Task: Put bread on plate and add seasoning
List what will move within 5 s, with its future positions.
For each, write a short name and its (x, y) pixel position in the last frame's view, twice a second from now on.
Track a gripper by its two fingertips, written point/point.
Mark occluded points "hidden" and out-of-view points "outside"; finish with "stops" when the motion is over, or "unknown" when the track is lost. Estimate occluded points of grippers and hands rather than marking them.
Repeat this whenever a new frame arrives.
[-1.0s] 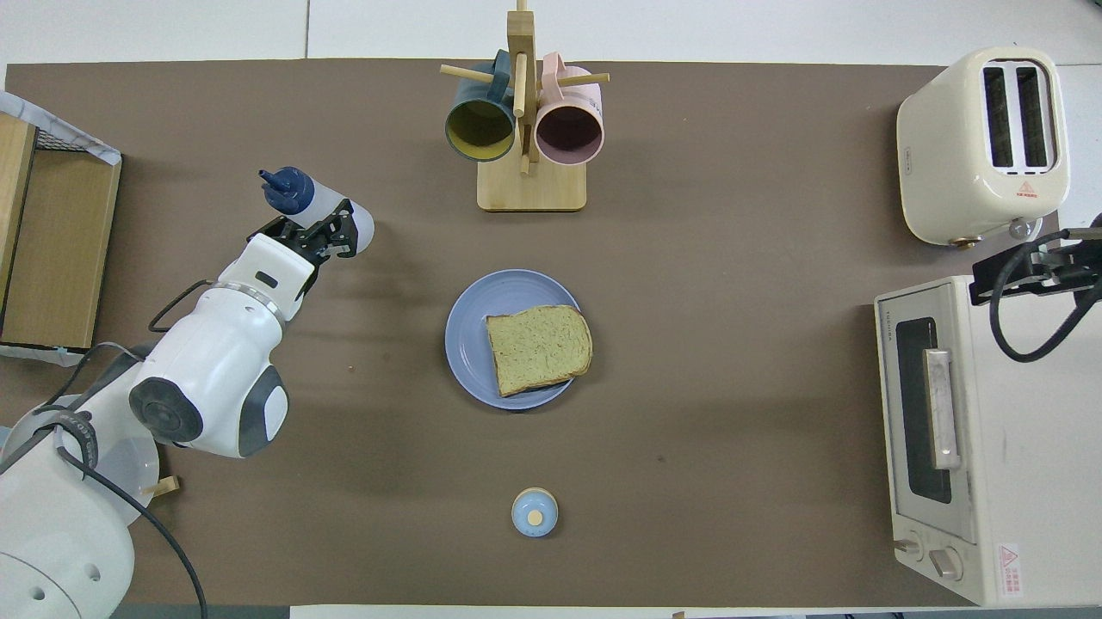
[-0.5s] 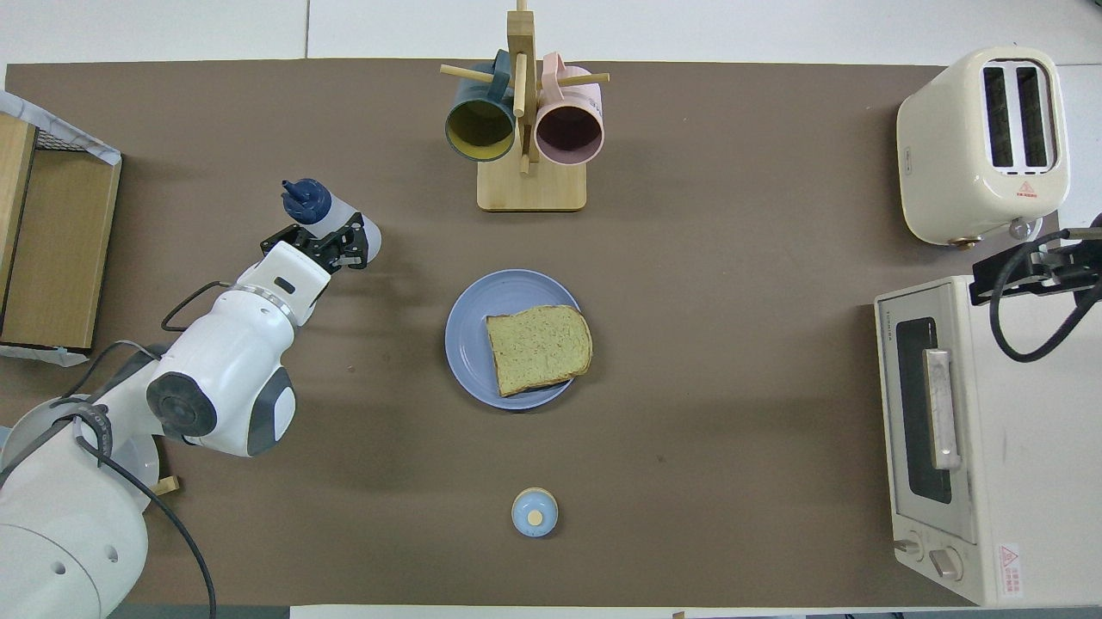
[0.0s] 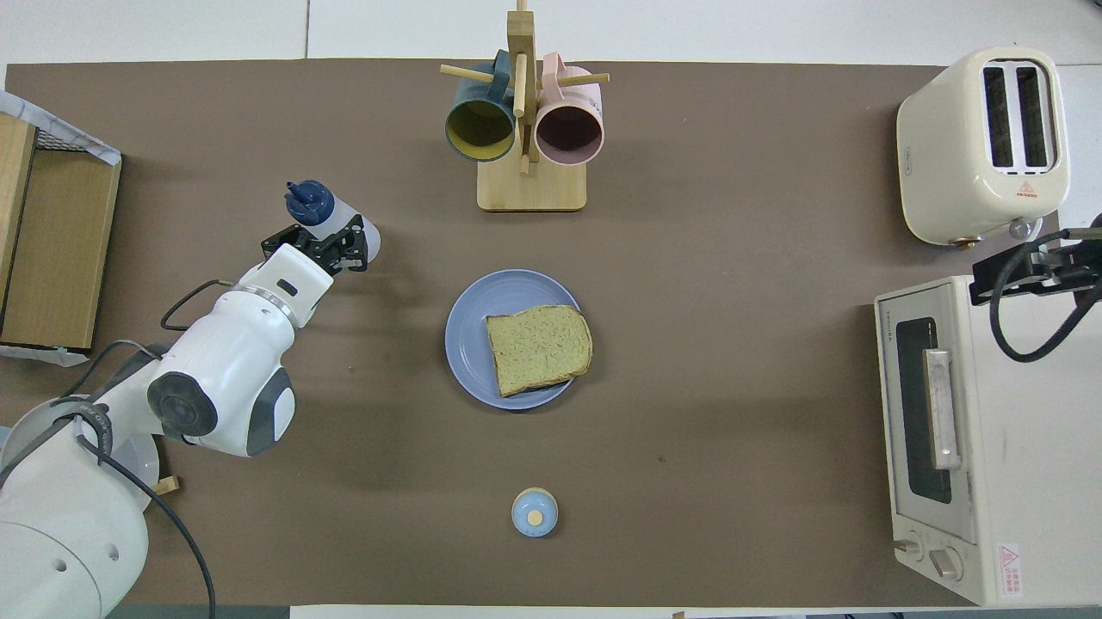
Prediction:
robot's left gripper: (356, 216)/(331, 214) (370, 224)/(312, 219) (371, 228)/(313, 222) (372, 234)/(314, 229) (366, 267)/(306, 259) (403, 306)/(343, 292) (459, 321)/(397, 308) (444, 281)/(372, 273) (362, 226)/(279, 226) (236, 205)/(144, 202) (164, 270)/(68, 259)

